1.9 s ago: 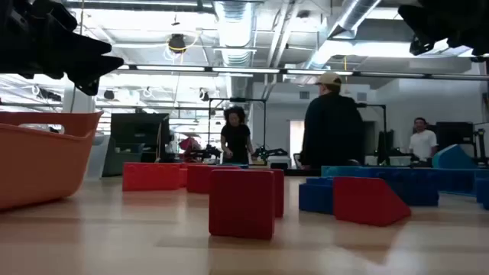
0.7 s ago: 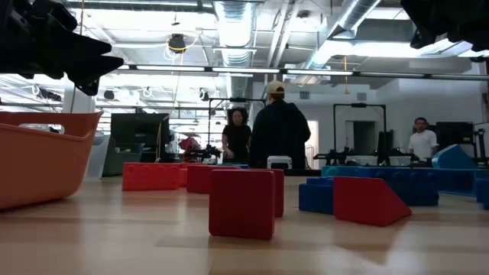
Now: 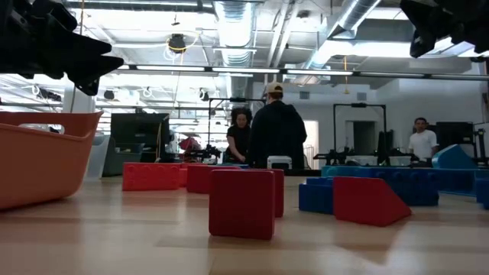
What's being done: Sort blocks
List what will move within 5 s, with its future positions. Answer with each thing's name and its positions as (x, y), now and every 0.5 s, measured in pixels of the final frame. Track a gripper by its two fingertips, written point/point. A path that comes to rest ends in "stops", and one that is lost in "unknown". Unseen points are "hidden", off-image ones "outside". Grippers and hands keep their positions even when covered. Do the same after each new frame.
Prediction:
light blue wedge block: (454, 159) (454, 159) (454, 159) (454, 159) (454, 159) (454, 159) (454, 159) (454, 159) (376, 140) (255, 89) (125, 27)
robot's left gripper: (121, 71)/(110, 60) (120, 71)/(110, 60) (124, 67)/(115, 56) (124, 68)/(115, 56) (120, 32)/(112, 18) (130, 38)/(128, 27) (138, 33)/(136, 23) (139, 31)/(137, 21) (138, 34)/(136, 21) (145, 41)/(146, 30) (144, 39)/(144, 28)
robot's right gripper: outside/(401, 4) outside/(401, 4) (417, 3)/(398, 22) (386, 42)/(377, 56) (372, 100)/(371, 106) (431, 132)/(424, 136) (461, 152)/(449, 152) (467, 171)/(458, 168) (384, 142)/(384, 142) (248, 71)/(247, 79) (124, 15)/(125, 34)

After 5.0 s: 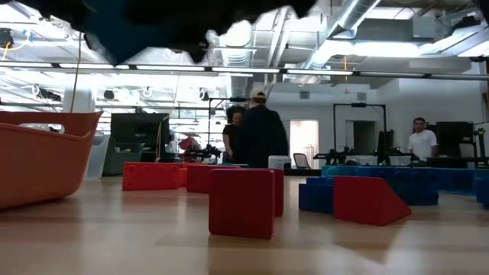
light blue wedge block: (125, 27) (34, 96) hidden hidden hidden hidden hidden hidden hidden hidden hidden
light blue rectangular block: (340, 175) (340, 175) (340, 175) (340, 175) (340, 175) (340, 175) (340, 175) (342, 175) (325, 175) stops
robot's left gripper: (144, 39)/(144, 28) (143, 35)/(141, 22) (142, 41)/(140, 29) (136, 54)/(135, 44) (131, 65)/(129, 55) (130, 66)/(128, 56) stops
robot's right gripper: (124, 15)/(125, 34) (30, 48)/(46, 71) (161, 86)/(163, 95) (222, 155)/(217, 153) (295, 135)/(286, 133) (311, 149)/(315, 146) (328, 173)/(332, 168) (336, 178)/(338, 175) (304, 147)/(306, 146) (306, 124)/(307, 124) (332, 156)/(342, 154)

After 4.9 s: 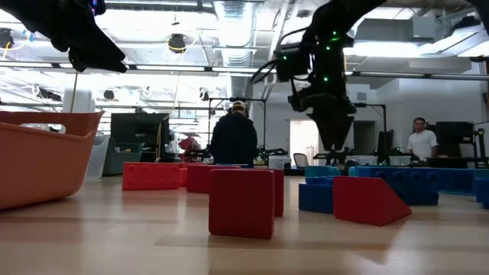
light blue rectangular block: (323, 175) (323, 175) (320, 175) (302, 154) (253, 88) (133, 10) (33, 49) (20, 126) hidden hidden hidden
light blue rectangular block: (231, 173) (231, 173) (231, 173) (231, 173) (231, 173) (231, 173) (231, 173) (231, 173) (231, 173) (235, 173) (250, 174)
robot's left gripper: (128, 68)/(126, 58) (128, 68)/(126, 58) (128, 68)/(126, 57) (128, 68)/(126, 57) (129, 67)/(129, 59) (131, 66)/(132, 58) (133, 64)/(134, 55) (138, 68)/(140, 61) (142, 69)/(143, 65) (140, 65)/(141, 61) (139, 67)/(140, 62)
robot's right gripper: (331, 151)/(341, 149) (332, 169)/(343, 166) (323, 177)/(334, 174) (325, 182)/(329, 180) (245, 100)/(246, 103) (140, 17)/(145, 29) (13, 35)/(37, 56) (178, 88)/(186, 93) (218, 134)/(228, 135) (208, 155)/(219, 155) (223, 177)/(232, 175)

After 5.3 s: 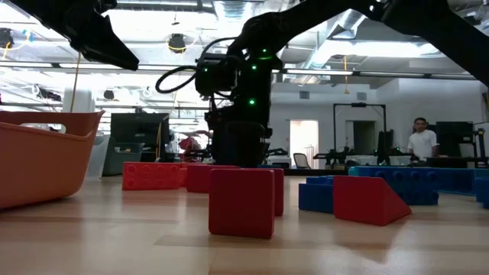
light blue rectangular block: (263, 174) (273, 175) (280, 172) (177, 93) (64, 34) (13, 67) (3, 111) (9, 124) stops
small red block: (180, 170) (180, 170) (180, 170) (180, 170) (180, 170) (180, 170) (180, 170) (180, 170) (180, 170) (169, 152) (156, 129)
robot's left gripper: (139, 67)/(140, 62) (139, 67)/(139, 62) (136, 71)/(136, 67) (133, 74)/(134, 70) (133, 75)/(134, 69) (132, 75)/(133, 70) (141, 81)/(145, 78) (162, 122)/(167, 121) (173, 147)/(178, 148) (169, 167)/(174, 169) (168, 165)/(170, 166)
robot's right gripper: (250, 182)/(254, 177) (267, 181)/(268, 176) (269, 176)/(269, 175) (145, 71)/(147, 75) outside (1, 27)/(25, 51) (200, 53)/(205, 59) (271, 81)/(277, 84) (271, 69)/(278, 73) (269, 66)/(276, 70) (269, 65)/(276, 69)

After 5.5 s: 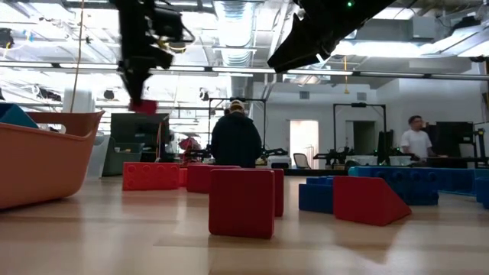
small red block: (143, 107) (108, 136) hidden hidden hidden hidden hidden hidden hidden hidden hidden
red eight-stud brick: (151, 176) (151, 176) (151, 176) (151, 176) (151, 176) (154, 171) (158, 164) (139, 152) (84, 130) hidden hidden
robot's left gripper: (134, 104)/(136, 105) (97, 129)/(101, 132) (135, 118)/(138, 119) (183, 112)/(178, 110) (166, 151)/(160, 146) (157, 172)/(148, 172) (157, 177)/(153, 178) (160, 122)/(157, 122) (77, 116)/(75, 116) (61, 114)/(58, 115) (157, 134)/(159, 136)
robot's right gripper: (269, 65)/(276, 70) (264, 56)/(271, 62) (267, 65)/(274, 70) (273, 85)/(282, 87) (274, 83)/(281, 85) (273, 82)/(280, 84) (272, 82)/(280, 84) (273, 83)/(280, 85) (272, 81)/(280, 84) (272, 81)/(279, 83) (270, 78)/(278, 81)

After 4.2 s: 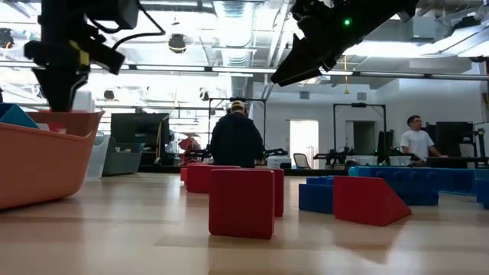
red rectangular block: (194, 170) (194, 170) (194, 170) (195, 170) (196, 170) (188, 149) (118, 100) hidden hidden hidden hidden
robot's left gripper: (61, 119)/(58, 120) (111, 111)/(112, 113) (178, 141)/(182, 144) (196, 142)/(206, 143) (189, 170)/(198, 174) (190, 154)/(191, 156) (122, 80)/(121, 78) (33, 121)/(30, 123) (143, 91)/(144, 88) (192, 142)/(195, 145) (193, 157)/(200, 154)
robot's right gripper: (272, 81)/(280, 83) (269, 78)/(278, 81) (270, 78)/(278, 81) (270, 77)/(276, 80) (269, 75)/(276, 79) (268, 73)/(275, 77) (269, 76)/(277, 80) (267, 72)/(275, 77) (265, 69)/(274, 75) stops

